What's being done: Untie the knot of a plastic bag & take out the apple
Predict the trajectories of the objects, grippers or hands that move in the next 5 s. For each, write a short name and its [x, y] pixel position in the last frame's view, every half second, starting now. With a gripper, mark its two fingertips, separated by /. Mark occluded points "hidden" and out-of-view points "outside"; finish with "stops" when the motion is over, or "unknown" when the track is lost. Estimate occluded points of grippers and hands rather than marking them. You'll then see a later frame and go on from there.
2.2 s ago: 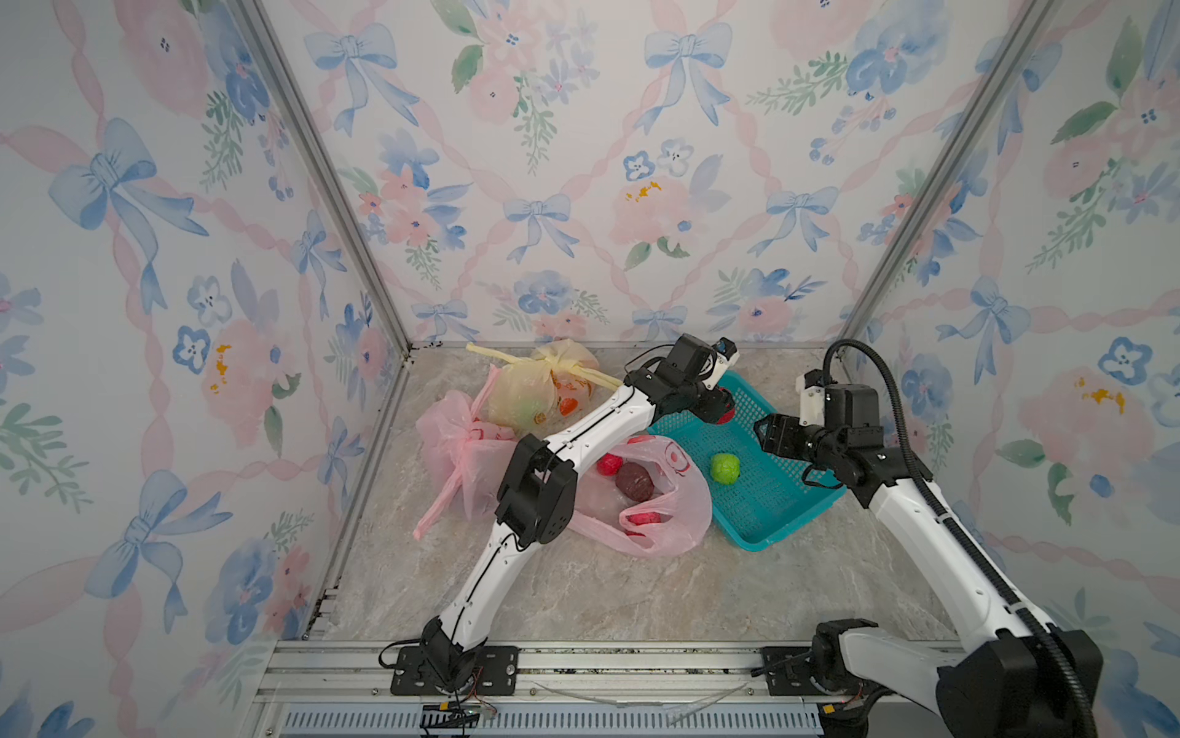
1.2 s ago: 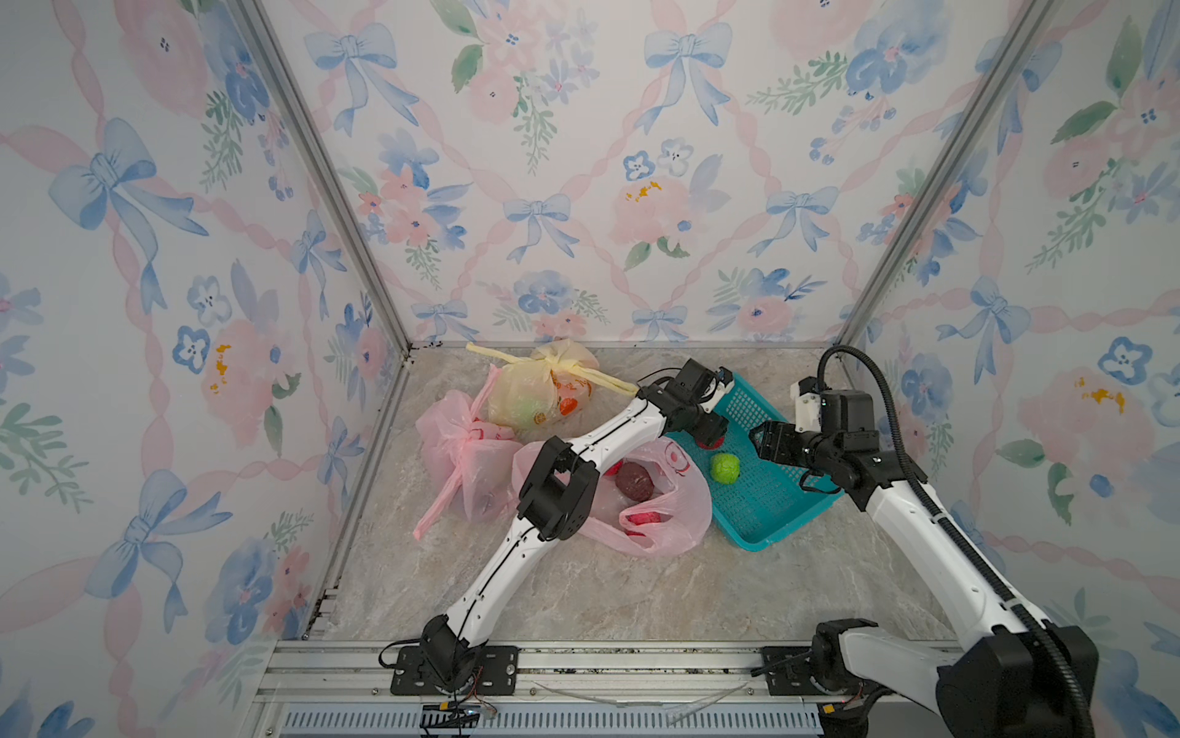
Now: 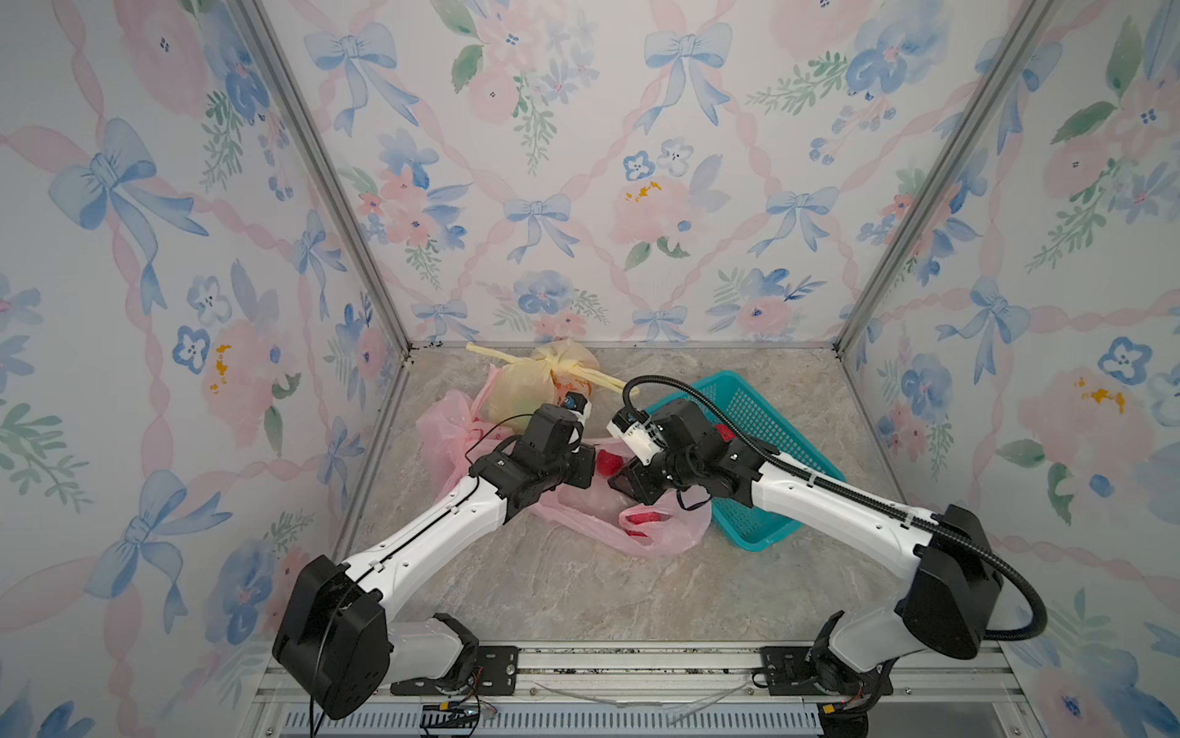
dark brown round fruit: [634, 482] [634, 482] [632, 478] [630, 475] [628, 471] [659, 455] [786, 425] [788, 477] [784, 489] [785, 493] hidden
left gripper: [596, 467]/[586, 487] [592, 502]/[586, 520] [591, 499]/[586, 517] [591, 495]/[585, 514] [590, 491]/[584, 510] [593, 483]/[586, 503] [614, 474]/[601, 502] [622, 471]/[609, 501] [631, 467]/[618, 496] [631, 465]/[619, 494] [619, 467]/[612, 493]
right gripper: [610, 480]/[631, 500] [618, 476]/[632, 496] [616, 473]/[630, 494] [614, 469]/[628, 491] [611, 465]/[626, 488] [639, 448]/[654, 475] [771, 412]/[777, 445] [777, 461]/[781, 493] [771, 470]/[774, 500] [726, 434]/[739, 461] [649, 487]/[682, 517]

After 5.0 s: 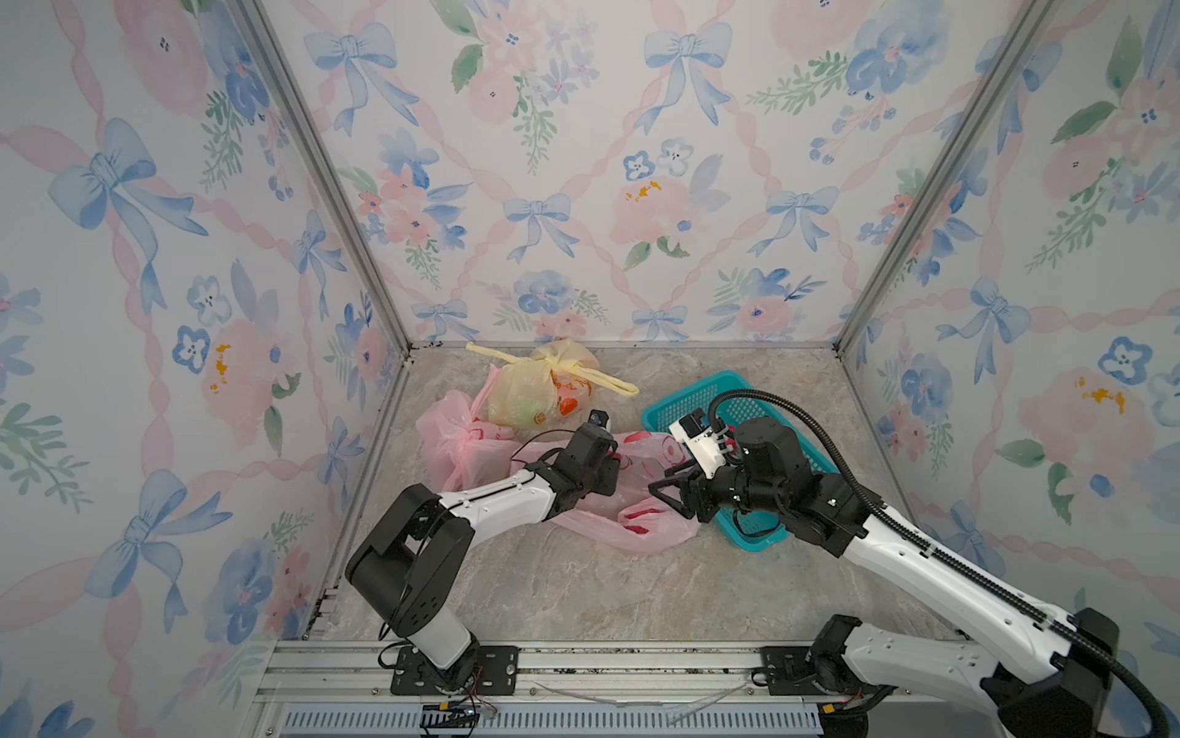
small red apple: hidden hidden [610, 483] hidden [603, 482] hidden hidden [622, 471] [618, 462] [653, 421] [700, 409]
left gripper: [619, 467]/[612, 493] [624, 483]/[614, 510] [617, 507]/[607, 534] [611, 506]/[603, 534] [621, 484]/[614, 512] [630, 474]/[623, 501] [632, 472]/[623, 499] [627, 466]/[618, 493] [619, 457]/[609, 483] [653, 415]/[642, 437] [702, 402]/[689, 423]
right gripper: [649, 487]/[682, 517] [647, 526]/[669, 553] [642, 546]/[660, 569] [639, 535]/[658, 557] [639, 528]/[657, 552] [637, 530]/[656, 552] [636, 531]/[655, 553] [638, 524]/[657, 546] [638, 504]/[660, 528] [697, 451]/[719, 484] [760, 428]/[773, 465]

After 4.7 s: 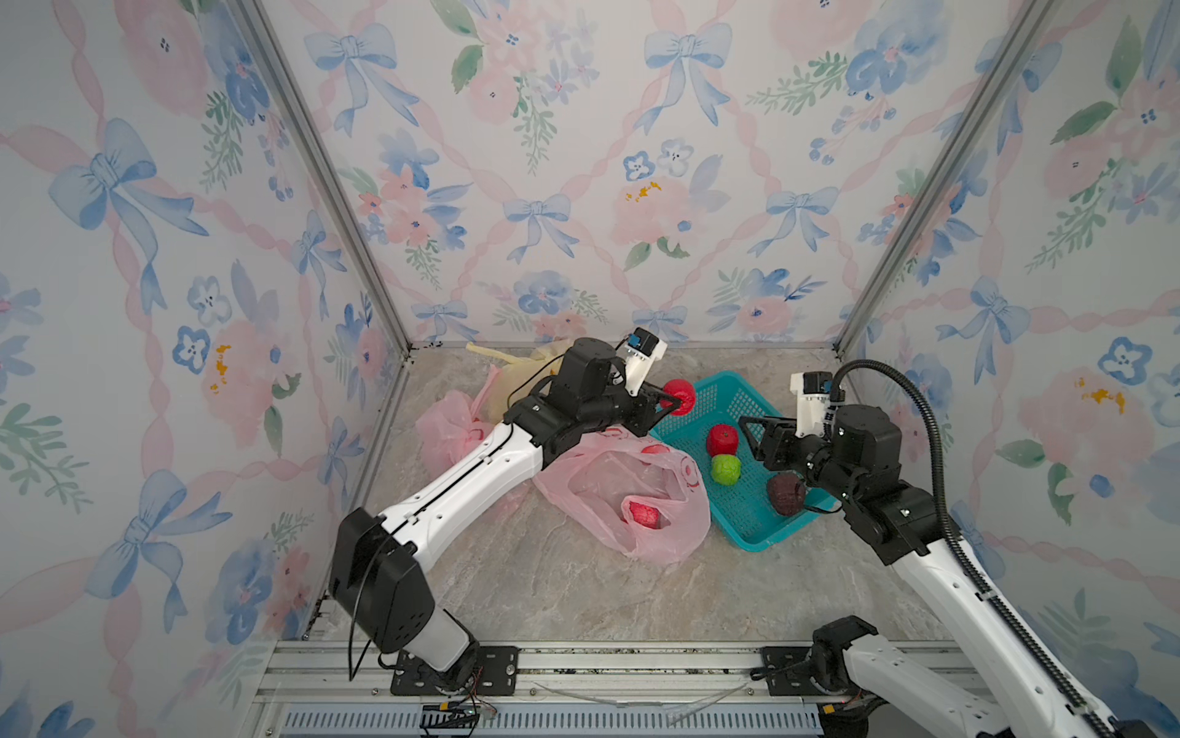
small red apple: [678, 397] [714, 417] [709, 422] [711, 412] [713, 413] [712, 429] [695, 447] [683, 444] hidden hidden [678, 441]
left gripper: [678, 391]/[666, 411] [717, 410]/[704, 430] [716, 414]/[701, 434] [719, 403]/[704, 425] [719, 402]/[704, 424] [717, 418]/[703, 438] [716, 419]/[699, 439] [697, 398]/[679, 421] [656, 436]/[642, 460] [613, 502]/[604, 527] [607, 512]/[599, 535]
right gripper: [739, 423]/[758, 461] [774, 432]/[784, 467] [753, 436]/[765, 470] [737, 444]/[751, 476] [731, 441]/[745, 473] [734, 424]/[745, 450] [720, 427]/[730, 451] [715, 426]/[726, 454] [676, 459]/[693, 487] [629, 511]/[652, 535] [650, 539]/[666, 563]

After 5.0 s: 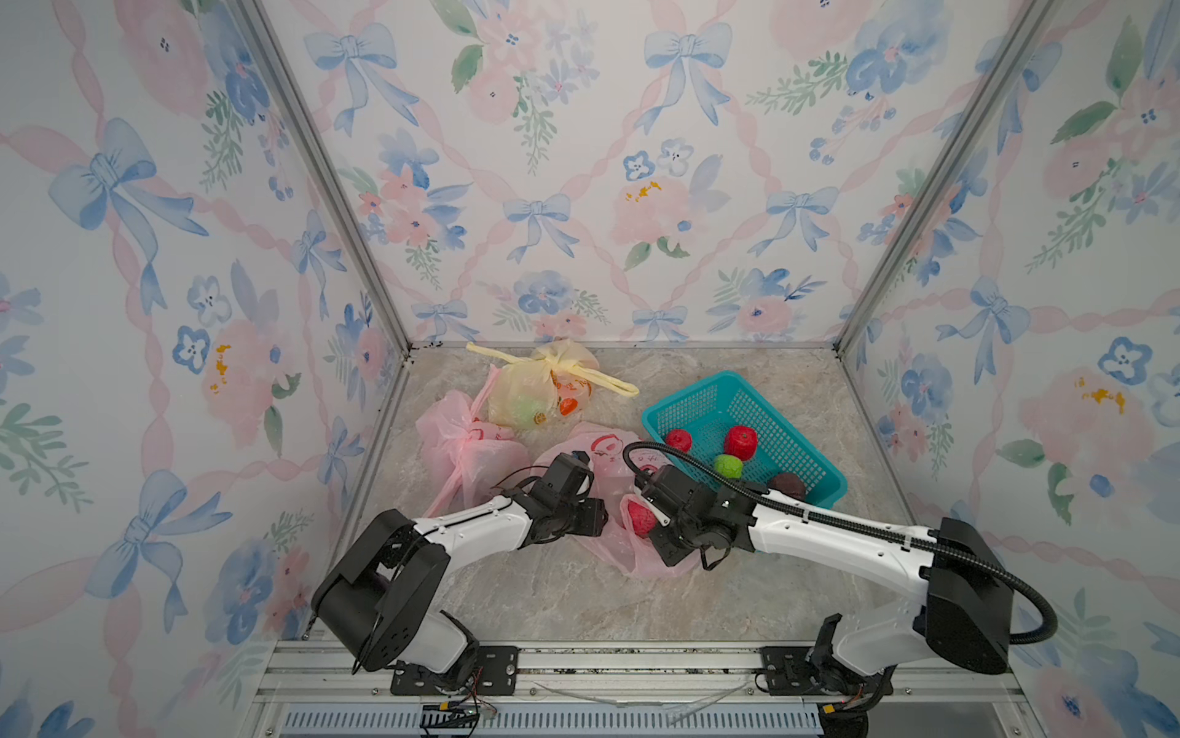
pinkish-red round fruit: [642, 518] [642, 517] [642, 517] [642, 513] [642, 511] [640, 511] [646, 494] [684, 488] [733, 488] [758, 490] [755, 497]
left gripper: [607, 513]/[599, 535] [608, 514]/[601, 535] [608, 513]/[601, 535] [608, 513]/[601, 535] [608, 513]/[601, 533] [607, 511]/[599, 531] [605, 510]/[598, 531] [602, 497]/[594, 522] [599, 480]/[589, 510] [591, 465]/[581, 498] [578, 454]/[568, 485]
right gripper: [651, 541]/[667, 565] [662, 549]/[680, 575] [647, 526]/[666, 552] [632, 516]/[647, 540] [632, 509]/[645, 531] [623, 511]/[634, 533] [630, 496]/[650, 523] [671, 487]/[690, 514] [723, 479]/[739, 506] [735, 472]/[750, 499] [703, 469]/[718, 494]

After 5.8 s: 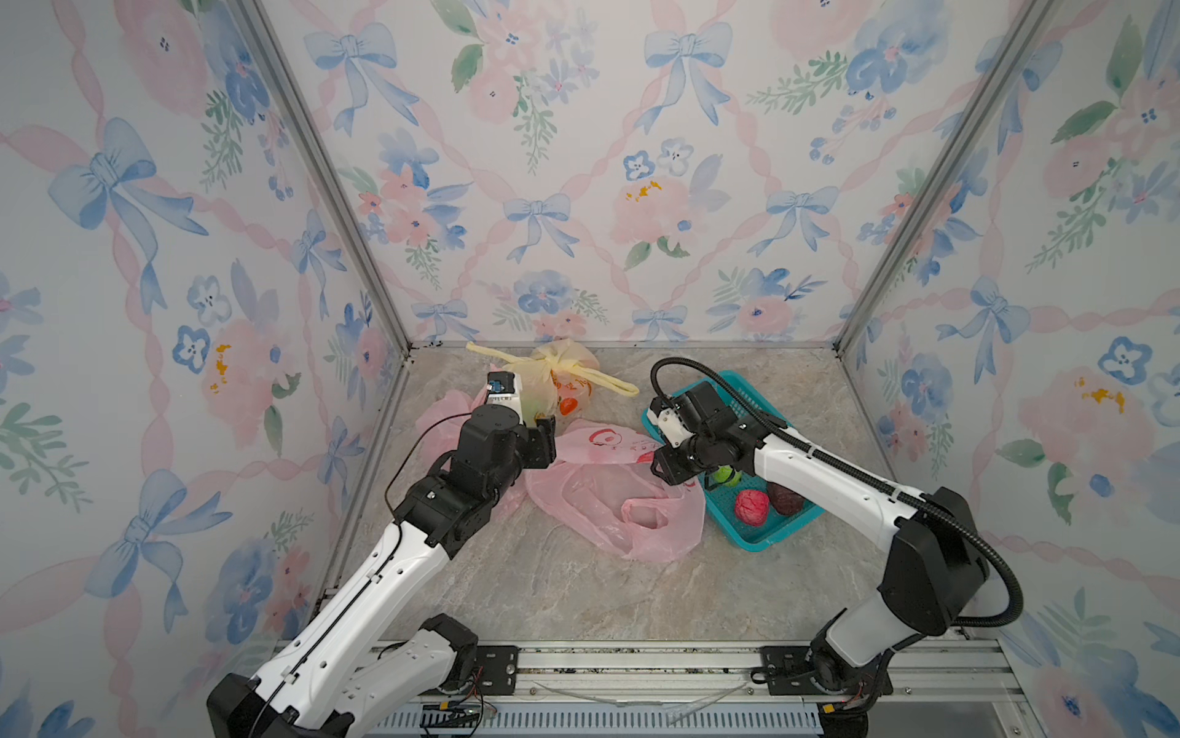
pink plastic bag with red print: [619, 491] [701, 374] [799, 400] [884, 479] [888, 488] [895, 488] stops
yellow plastic bag: [542, 386] [542, 386] [542, 386] [542, 386] [542, 386] [543, 387] [554, 401] [573, 436] [584, 461] stops
knotted pink plastic bag: [468, 452] [468, 452] [468, 452] [468, 452] [471, 454] [472, 456] [472, 461] [470, 472] stops
left gripper: [557, 437]/[549, 465] [565, 436]/[558, 464] [574, 430]/[566, 456] [569, 420]/[562, 444] [550, 394]/[543, 414] [557, 378]/[548, 395] [563, 394]/[554, 413] [577, 433]/[564, 455] [588, 462]/[570, 484] [588, 463]/[572, 485] [572, 454]/[560, 477]
right gripper: [653, 463]/[669, 485] [770, 384]/[770, 409] [845, 397]/[844, 421] [881, 435]/[882, 458] [789, 391]/[793, 424] [729, 379]/[740, 415] [703, 386]/[717, 419] [650, 400]/[666, 424] [604, 418]/[622, 434] [599, 428]/[614, 441] [615, 441]/[627, 458]

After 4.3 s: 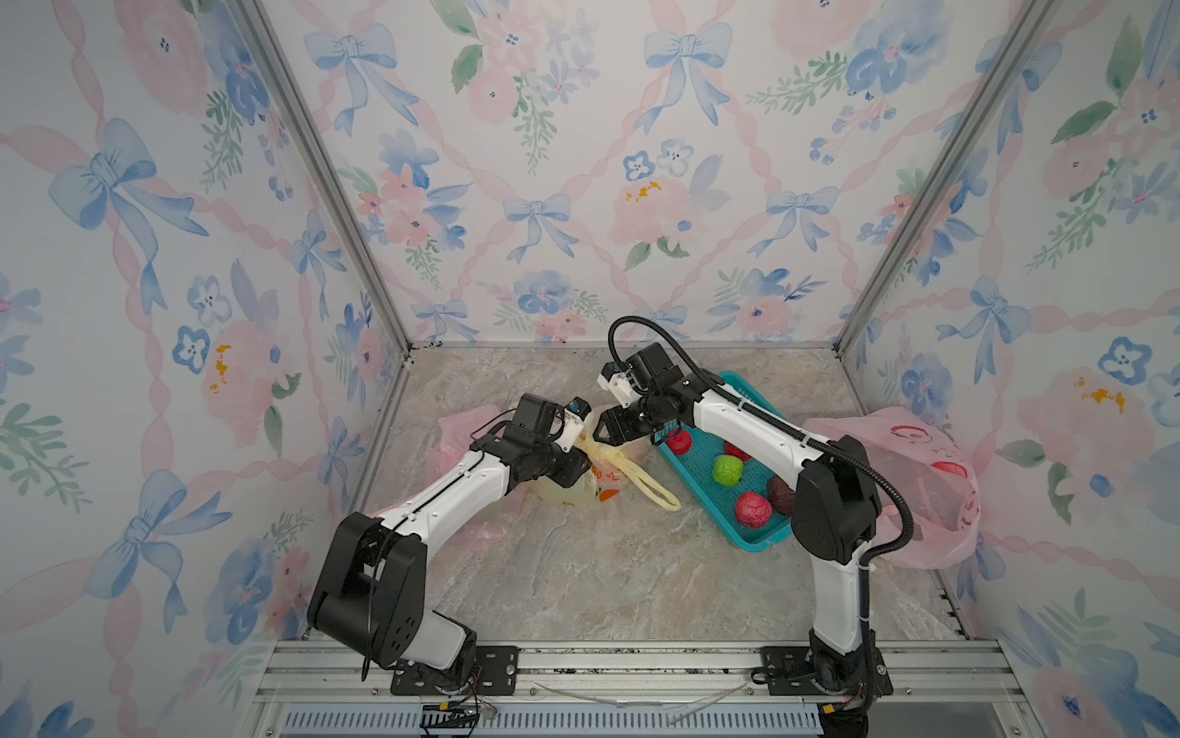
left gripper: [590, 463]/[572, 485] [579, 458]/[564, 480] [560, 442]/[551, 465] [535, 404]/[531, 423] [528, 388]/[522, 411] [529, 379]/[520, 406] [532, 378]/[522, 409] [563, 401]/[546, 432] [568, 458]/[551, 487] stops
right gripper: [596, 432]/[612, 445] [609, 436]/[622, 451] [628, 452]/[640, 471] [658, 477]/[672, 500] [664, 482]/[681, 508] [657, 447]/[684, 477] [607, 430]/[631, 452] [574, 495]/[604, 511] [579, 511]/[607, 528] [586, 459]/[614, 482] [579, 461]/[601, 482]

